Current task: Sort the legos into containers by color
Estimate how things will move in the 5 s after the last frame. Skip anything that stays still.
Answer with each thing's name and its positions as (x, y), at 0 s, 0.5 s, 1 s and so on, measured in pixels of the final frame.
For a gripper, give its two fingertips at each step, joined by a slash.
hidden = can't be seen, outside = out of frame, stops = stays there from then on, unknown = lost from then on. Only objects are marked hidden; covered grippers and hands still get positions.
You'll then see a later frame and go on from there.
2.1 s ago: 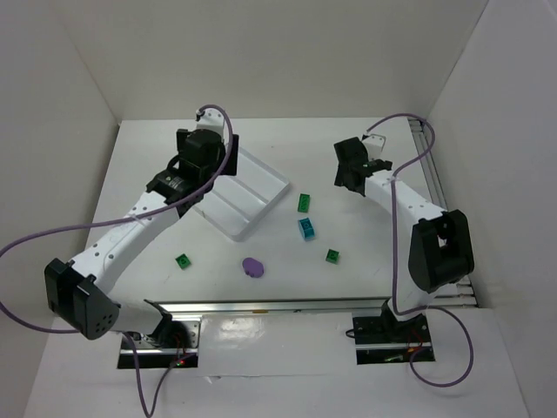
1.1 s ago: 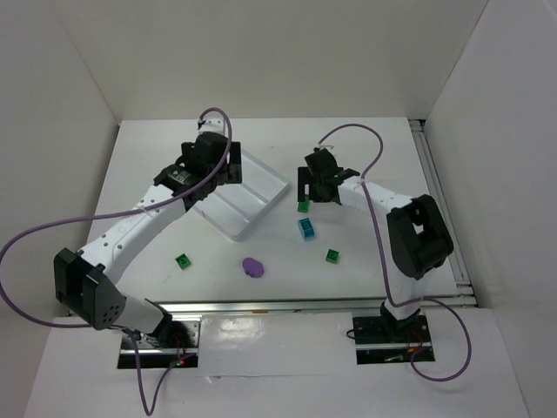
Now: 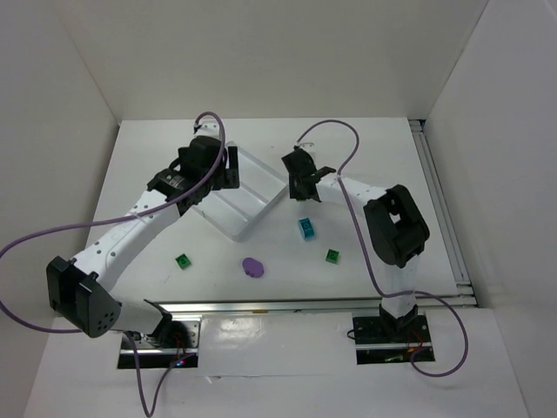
small green lego brick: (183, 261) (183, 261) (183, 261) (183, 261) (183, 261) (183, 261) hidden hidden hidden hidden (238, 161)
left gripper: (183, 149)/(232, 147) (171, 177)/(193, 163) (175, 239)/(202, 223) (171, 263)/(202, 245) (173, 267)/(193, 252) (179, 247)/(195, 236) (199, 197)/(216, 189) (221, 169)/(240, 164) (210, 163)/(236, 158) (199, 156)/(231, 152) (192, 181)/(227, 176)
right gripper: (293, 198)/(306, 199) (268, 166)/(281, 168) (255, 171)/(271, 171) (251, 169)/(276, 169) (258, 168)/(283, 168) (271, 172)/(300, 172) (303, 183)/(334, 185) (323, 206)/(351, 210) (320, 211)/(343, 215) (317, 216)/(335, 221) (292, 194)/(310, 198)

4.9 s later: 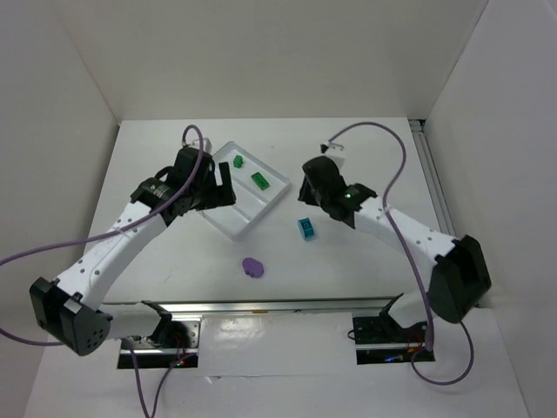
purple rounded lego piece: (253, 267) (253, 267) (253, 267) (253, 267) (253, 267) (249, 221) (227, 206) (207, 200) stops
left gripper: (189, 167)/(224, 163) (199, 217)/(236, 211) (224, 241)/(261, 235) (235, 268)/(272, 254) (241, 272)/(267, 260) (237, 226)/(259, 213) (212, 209)/(237, 193) (190, 200)/(218, 183) (180, 185)/(218, 160) (171, 182)/(208, 157) (171, 185)/(201, 163)
right gripper: (301, 199)/(316, 205) (270, 178)/(293, 182) (291, 169)/(319, 175) (308, 167)/(336, 174) (309, 170)/(337, 177) (312, 173)/(340, 180) (311, 193)/(338, 198) (307, 214)/(334, 216) (299, 233)/(322, 230) (283, 221)/(299, 218) (244, 198)/(261, 195)

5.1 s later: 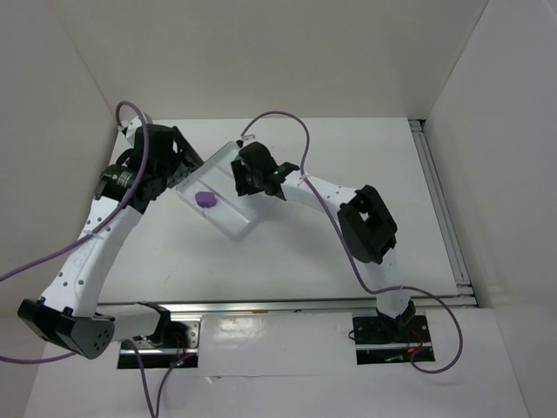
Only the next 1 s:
right gripper: (239, 195)/(256, 192) (265, 198)/(290, 197) (327, 199)/(352, 209)

